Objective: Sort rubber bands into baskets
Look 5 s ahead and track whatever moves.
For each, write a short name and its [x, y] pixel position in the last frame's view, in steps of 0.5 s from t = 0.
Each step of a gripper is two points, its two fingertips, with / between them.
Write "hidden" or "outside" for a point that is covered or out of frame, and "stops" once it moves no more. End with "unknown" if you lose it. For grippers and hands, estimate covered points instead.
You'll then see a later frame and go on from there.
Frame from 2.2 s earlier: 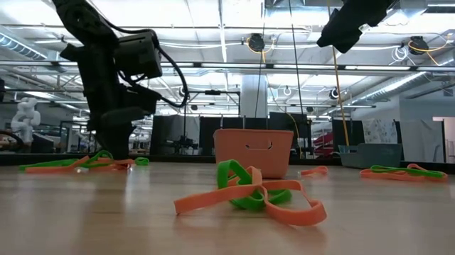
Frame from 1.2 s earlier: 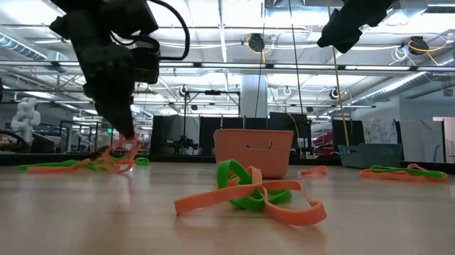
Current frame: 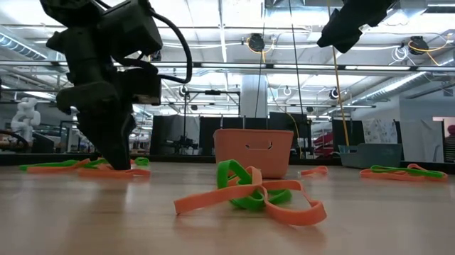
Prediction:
orange rubber band: [124, 171] [104, 133] [84, 96] hidden hidden hidden hidden hidden hidden hidden hidden
robot's left gripper: [127, 173]/[124, 173] [123, 171]/[122, 171] [118, 97]/[118, 96] outside outside outside outside [86, 115]/[85, 114] [88, 130]/[85, 130] [45, 152]/[39, 152] [36, 167]/[30, 168]
robot's right gripper: [323, 38]/[318, 45] [323, 38]/[318, 45] [323, 39]/[319, 46] [323, 40]/[319, 46] [315, 59]/[311, 65] stops

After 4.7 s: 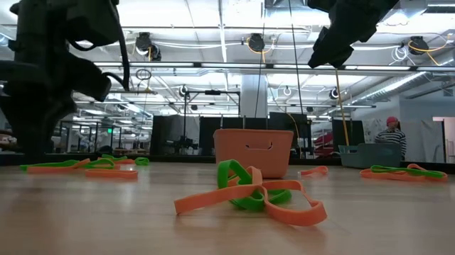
orange rubber band: [58, 167] [60, 166] [61, 166] [77, 129] hidden hidden hidden hidden hidden hidden hidden
robot's left gripper: [38, 157]/[32, 157] [38, 168]/[32, 169] [35, 178]/[33, 178] [56, 130]/[56, 130] outside outside outside outside outside [89, 31]/[69, 16] [195, 3]/outside
robot's right gripper: [313, 60]/[309, 66] [310, 59]/[307, 64] [293, 79]/[289, 83] [291, 82]/[287, 85] [291, 82]/[287, 86] [291, 82]/[288, 86] [291, 82]/[288, 86] [291, 81]/[288, 86] [328, 49]/[318, 60] outside outside

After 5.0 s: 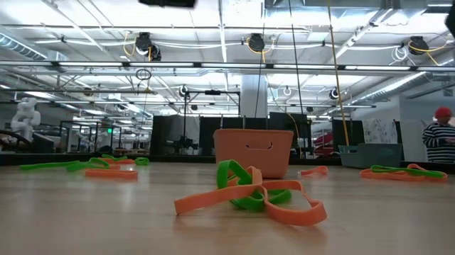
orange rubber band: hidden hidden hidden [358, 72] [317, 52] [318, 51] [320, 55] [316, 56] [305, 62] [188, 57] hidden
robot's left gripper: [195, 3]/outside [236, 55]/[228, 53] [214, 78]/[209, 75] [248, 39]/[244, 25] [299, 63]/[303, 50] [303, 57]/[307, 45] [306, 42]/[309, 28] [309, 38]/[312, 26] [311, 46]/[312, 46] [190, 67]/[190, 67] outside
robot's right gripper: outside outside outside [335, 66]/[335, 66] [301, 39]/[301, 39] [302, 40]/[302, 40] [299, 42]/[299, 42] [298, 43]/[298, 43] [300, 41]/[300, 43] [318, 38]/[312, 51] [317, 38]/[312, 51]

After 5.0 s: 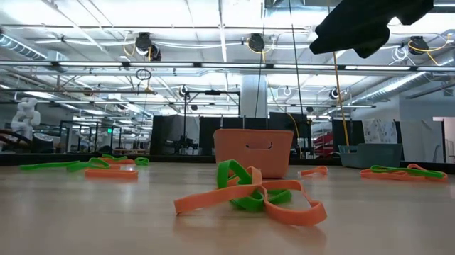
orange rubber band: [427, 174] [427, 174] [427, 174] [427, 174] [427, 174] [426, 174] [426, 174] [429, 174] [429, 175] [428, 158] [350, 69]
robot's left gripper: outside outside outside outside outside [159, 33]/[148, 29] [173, 19]/[164, 11] [172, 21]/[162, 12] [171, 41]/[161, 33] [186, 42]/[178, 33] [252, 39]/[250, 24]
robot's right gripper: [317, 38]/[312, 51] [318, 39]/[312, 51] [321, 45]/[314, 56] [339, 69]/[333, 76] [398, 117]/[396, 116] [414, 141]/[420, 137] [424, 181]/[432, 177] [408, 157]/[416, 155] [416, 175]/[421, 170] [409, 158]/[409, 158] [321, 71]/[321, 71]

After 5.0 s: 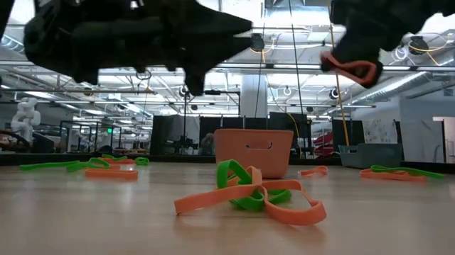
orange rubber band: [350, 69] [333, 68] [317, 68] [309, 67] [278, 70] [239, 75] hidden hidden hidden hidden hidden
robot's left gripper: [252, 39]/[250, 24] [299, 56]/[303, 42] [298, 59]/[303, 46] [299, 57]/[300, 54] [300, 46]/[300, 45] [103, 56]/[103, 56] outside outside outside [80, 76]/[74, 73] [107, 115]/[111, 117]
robot's right gripper: [321, 71]/[321, 71] [295, 57]/[295, 58] [288, 54]/[288, 54] [287, 54]/[287, 55] [297, 70]/[296, 78] [321, 67]/[314, 83] [321, 67]/[314, 83] [324, 72]/[317, 88] [358, 101]/[348, 114] [342, 104]/[335, 115] [340, 102]/[332, 112]

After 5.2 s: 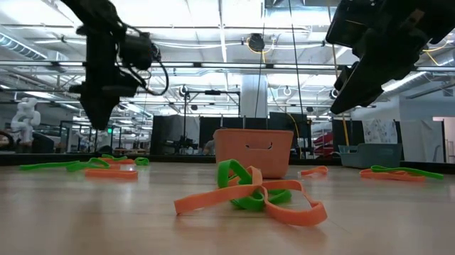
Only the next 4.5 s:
orange rubber band: [117, 161] [117, 161] [117, 161] [117, 161] [101, 152] [75, 138] [27, 126] hidden hidden hidden
robot's left gripper: [95, 128]/[101, 129] [99, 151]/[104, 153] [104, 157]/[108, 160] [105, 158]/[107, 160] [95, 158]/[95, 158] [83, 131]/[83, 131] [19, 98]/[19, 98] outside outside outside

